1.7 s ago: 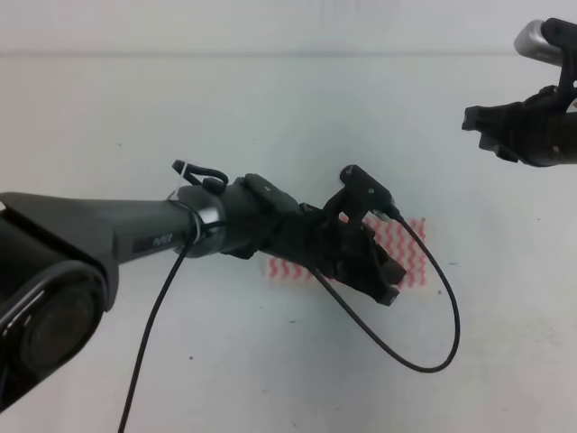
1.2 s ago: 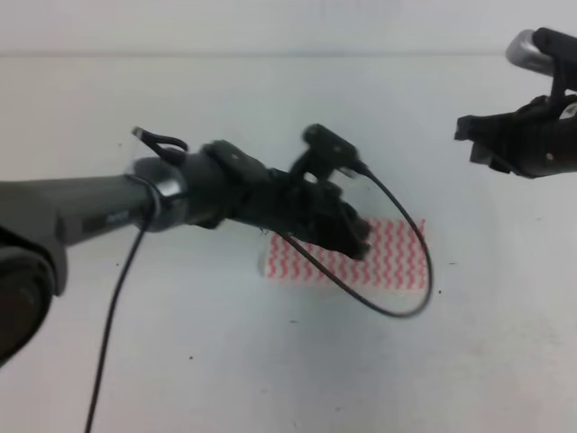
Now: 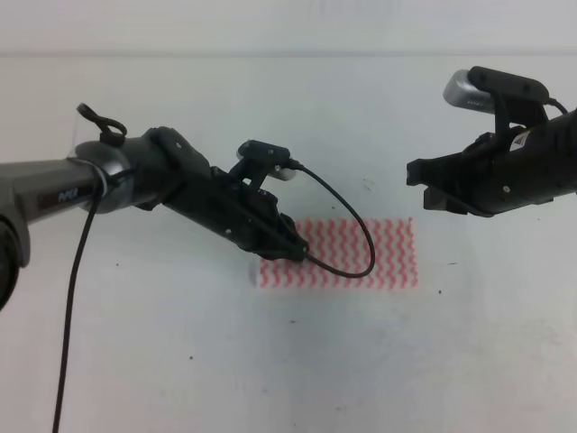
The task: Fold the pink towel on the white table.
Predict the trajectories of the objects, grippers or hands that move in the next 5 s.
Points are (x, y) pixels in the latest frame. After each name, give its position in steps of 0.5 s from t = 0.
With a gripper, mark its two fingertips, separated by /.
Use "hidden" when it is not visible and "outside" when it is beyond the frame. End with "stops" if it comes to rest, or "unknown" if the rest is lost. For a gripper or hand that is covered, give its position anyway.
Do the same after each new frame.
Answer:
robot's left gripper: (302, 248)/(302, 248) (290, 256)/(290, 256) (275, 264)/(276, 264) (273, 270)/(273, 270) (281, 237)/(281, 237) (283, 236)/(283, 236) (274, 230)/(275, 230) (277, 237)/(277, 237) (276, 239)/(276, 239) (278, 240)/(278, 240) (280, 246)/(280, 246)
robot's right gripper: (427, 201)/(428, 201) (427, 200)/(428, 201) (427, 199)/(428, 199) (427, 198)/(428, 198) (421, 203)/(426, 205) (398, 236)/(438, 247) (384, 245)/(429, 258) (380, 252)/(424, 265) (382, 256)/(421, 266) (394, 268)/(413, 272) (403, 286)/(416, 288)

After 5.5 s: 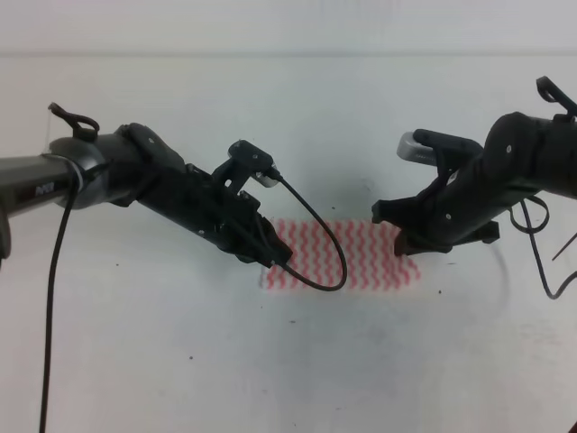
pink and white zigzag towel: (339, 254) (331, 255) (326, 255) (326, 255) (326, 255) (325, 255) (323, 256) (321, 256) stops
robot's left gripper: (282, 258)/(282, 258) (283, 258)/(283, 258) (285, 256)/(285, 256) (275, 237)/(275, 237) (278, 230)/(278, 230) (280, 241)/(280, 241) (283, 250)/(283, 250) (285, 247)/(285, 247) (295, 228)/(295, 228) (295, 237)/(295, 237) (294, 237)/(294, 237)
robot's right gripper: (396, 253)/(397, 254) (372, 242)/(373, 243) (362, 235)/(363, 235) (362, 234)/(363, 234) (362, 233)/(363, 234) (361, 232)/(363, 232) (353, 227)/(354, 227) (345, 224)/(346, 224) (345, 225)/(347, 226) (346, 225)/(347, 225) (340, 223)/(341, 223)

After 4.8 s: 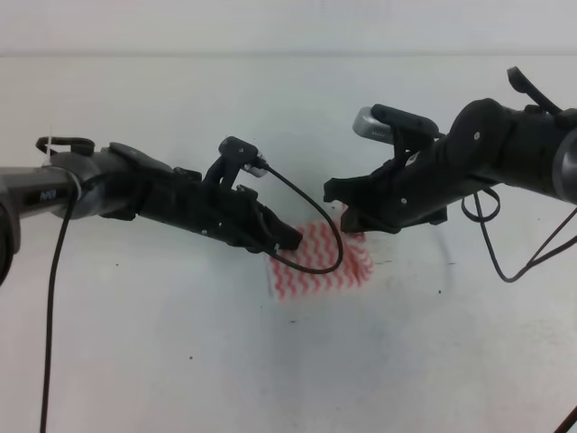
robot's left gripper: (294, 238)/(294, 238) (295, 236)/(295, 236) (292, 237)/(292, 237) (271, 249)/(271, 249) (279, 241)/(279, 241) (281, 252)/(281, 253) stops
robot's right gripper: (343, 224)/(344, 224) (330, 222)/(331, 223) (322, 225)/(323, 225) (322, 224)/(323, 224) (322, 225)/(323, 225) (322, 225)/(322, 225) (316, 226)/(317, 227) (304, 225)/(305, 226) (303, 234)/(304, 234) (298, 234)/(299, 234) (298, 240)/(299, 240)

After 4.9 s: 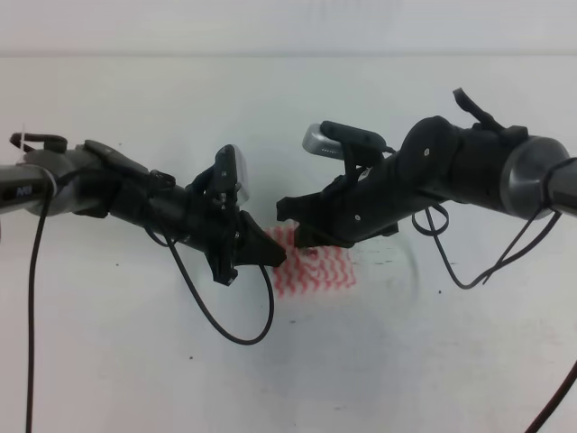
robot's left gripper: (278, 254)/(278, 255) (276, 251)/(276, 251) (269, 245)/(269, 245) (269, 245)/(269, 245) (269, 244)/(269, 244) (269, 245)/(269, 245) (269, 248)/(269, 248) (270, 246)/(270, 246) (271, 239)/(271, 239) (265, 232)/(265, 233) (252, 221)/(252, 221)
robot's right gripper: (298, 239)/(299, 239) (297, 241)/(298, 241) (298, 238)/(298, 238) (297, 236)/(298, 236) (295, 235)/(296, 235) (293, 239)/(294, 239) (286, 243)/(287, 243) (286, 241)/(289, 241) (278, 238)/(297, 242) (287, 242)/(308, 246) (296, 249)/(313, 252)

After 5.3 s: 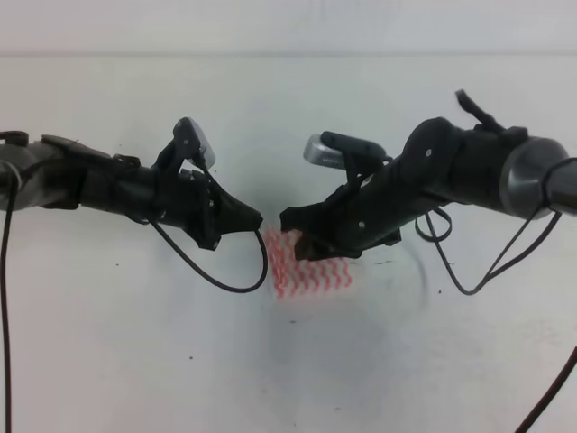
robot's left gripper: (255, 221)/(255, 221) (257, 221)/(257, 221) (260, 211)/(260, 211) (271, 219)/(271, 219) (282, 228)/(282, 228) (295, 237)/(295, 237) (285, 265)/(285, 265) (280, 263)/(280, 263) (299, 238)/(299, 238) (329, 248)/(329, 248) (331, 256)/(331, 256)
robot's right gripper: (292, 257)/(308, 259) (283, 276)/(297, 278) (285, 282)/(292, 282) (310, 254)/(311, 254) (337, 229)/(338, 229) (337, 215)/(338, 215) (327, 210)/(328, 210) (327, 220)/(328, 220) (338, 190)/(339, 190) (390, 151)/(391, 151) (408, 135)/(409, 135)

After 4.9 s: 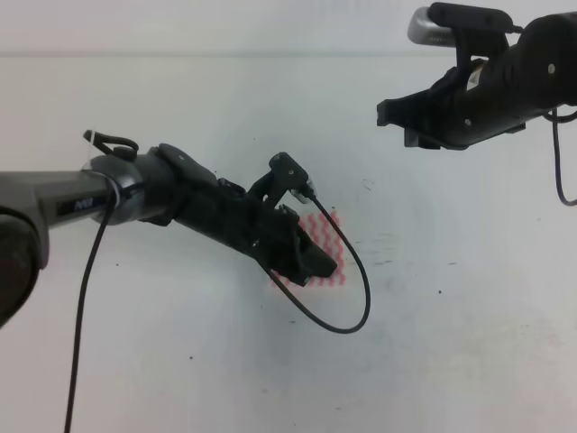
robot's left gripper: (330, 260)/(330, 260) (315, 222)/(315, 222) (282, 207)/(282, 207) (273, 212)/(273, 213) (276, 222)/(276, 222) (269, 232)/(269, 232) (268, 161)/(268, 162) (201, 145)/(201, 145) (76, 218)/(77, 218) outside outside
robot's right gripper: (408, 135)/(409, 135) (407, 136)/(408, 136) (406, 138)/(407, 138) (406, 139)/(407, 139) (405, 140)/(406, 140) (405, 139)/(406, 139) (435, 134)/(436, 134) (541, 176)/(542, 176) outside outside outside

